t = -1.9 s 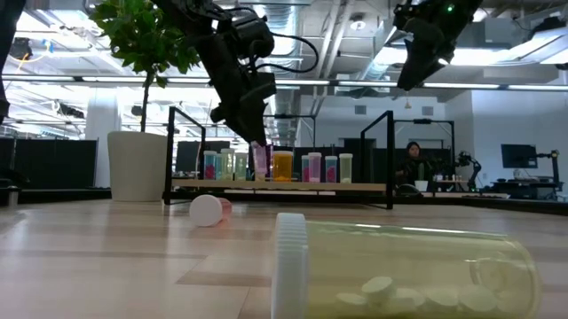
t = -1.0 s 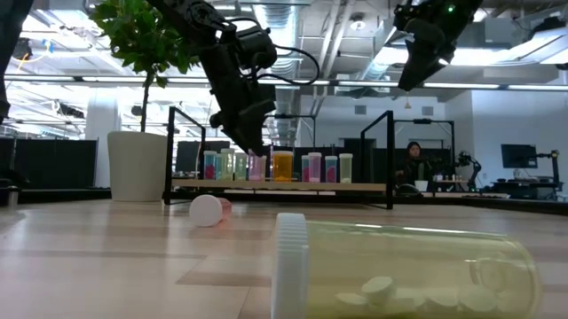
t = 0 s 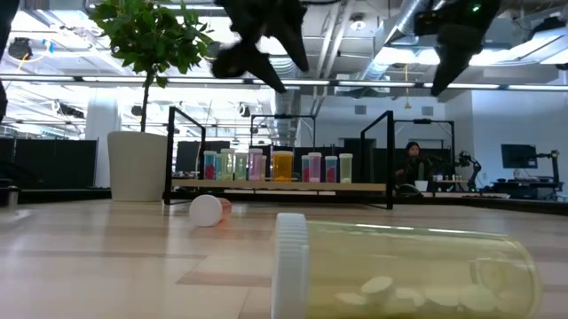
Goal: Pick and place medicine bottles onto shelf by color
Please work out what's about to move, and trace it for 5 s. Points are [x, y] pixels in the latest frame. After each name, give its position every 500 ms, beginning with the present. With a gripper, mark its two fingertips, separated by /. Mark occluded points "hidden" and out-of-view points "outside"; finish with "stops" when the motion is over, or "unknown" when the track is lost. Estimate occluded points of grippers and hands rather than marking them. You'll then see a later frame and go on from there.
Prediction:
pink pill bottle: [210, 211] [210, 211] [210, 211] [220, 211] [207, 209] [215, 203] [300, 122] [409, 12] hidden hidden hidden
robot's left gripper: [285, 93]/[304, 75] [225, 132]/[263, 120] [222, 191]/[260, 186] [198, 202]/[237, 199] [181, 216]/[217, 216] [188, 218]/[211, 219] [282, 156]/[301, 148] outside outside outside outside
robot's right gripper: [427, 96]/[430, 96] [461, 53]/[456, 61] [484, 36]/[474, 47] [485, 39]/[475, 50] [495, 46]/[483, 56] [495, 46]/[483, 56] [481, 38]/[467, 48] [484, 34]/[453, 51] outside outside outside

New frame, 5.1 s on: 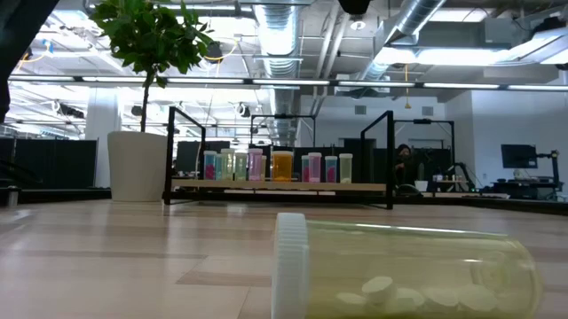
pink pill bottle: hidden hidden hidden hidden [502, 4] [482, 4] [449, 2] [437, 2] [438, 3] [441, 3] [444, 3]
robot's left gripper: outside outside outside outside [400, 48]/[416, 21] outside outside [432, 4]/outside [425, 16]/outside [428, 9]/outside [432, 1]/outside
robot's right gripper: outside outside outside outside [494, 10]/[483, 15] outside outside/[455, 3] [448, 16]/[441, 20] [446, 11]/[439, 17] stops

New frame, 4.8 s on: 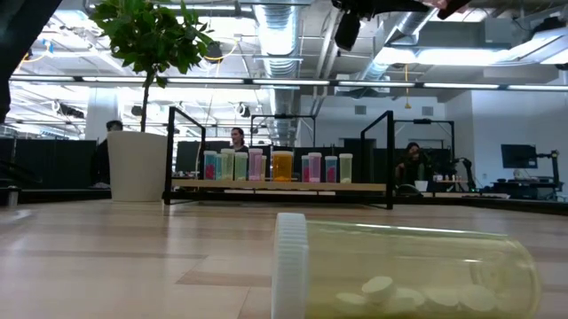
pink pill bottle: [443, 3] [445, 3] [427, 18] [388, 66] [345, 99] [328, 106] [321, 108] [313, 110] [309, 113] [303, 138] [284, 153]
robot's left gripper: [432, 2]/outside [429, 4]/outside [416, 23]/[423, 8] [373, 73]/[383, 61] [336, 100]/[345, 92] [319, 102]/[328, 93] [303, 119]/[310, 112] [285, 127]/[285, 127] [309, 105]/[306, 106] [305, 132]/[303, 133] [283, 144]/[281, 145]
robot's right gripper: [445, 11]/[438, 16] outside/[443, 10] outside outside outside outside outside stops

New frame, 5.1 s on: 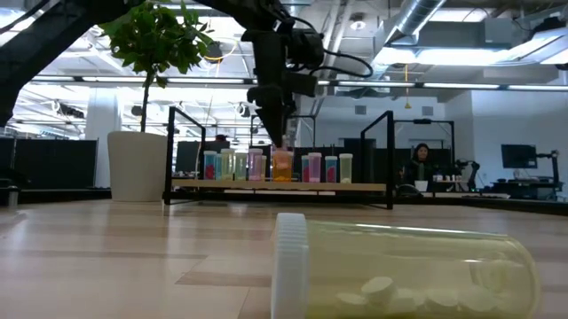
robot's left gripper: [281, 145]/[279, 145] [278, 157]/[275, 157] [276, 158]/[274, 158] [281, 152]/[279, 153] [298, 111]/[301, 109] [338, 86]/[345, 79] [323, 25]/[324, 2] [334, 35]/outside [401, 75]/outside [339, 253]/[396, 264] [310, 275]/[319, 309]

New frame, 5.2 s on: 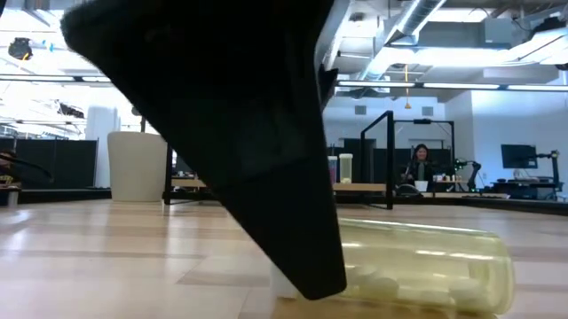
yellow pill bottle: [392, 264] [387, 257] [335, 214] [400, 74] [418, 50] hidden hidden hidden hidden hidden hidden
robot's left gripper: [319, 271]/[319, 304] [318, 294]/outside [297, 229]/[283, 238] [380, 90]/[382, 89] [410, 63]/[421, 55] [439, 22]/[452, 1] outside outside outside outside outside

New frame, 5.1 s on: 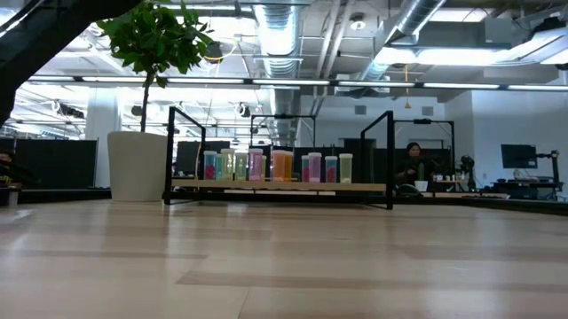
robot's left gripper: outside outside outside outside outside outside [385, 68]/[405, 38] [391, 17]/outside outside outside outside

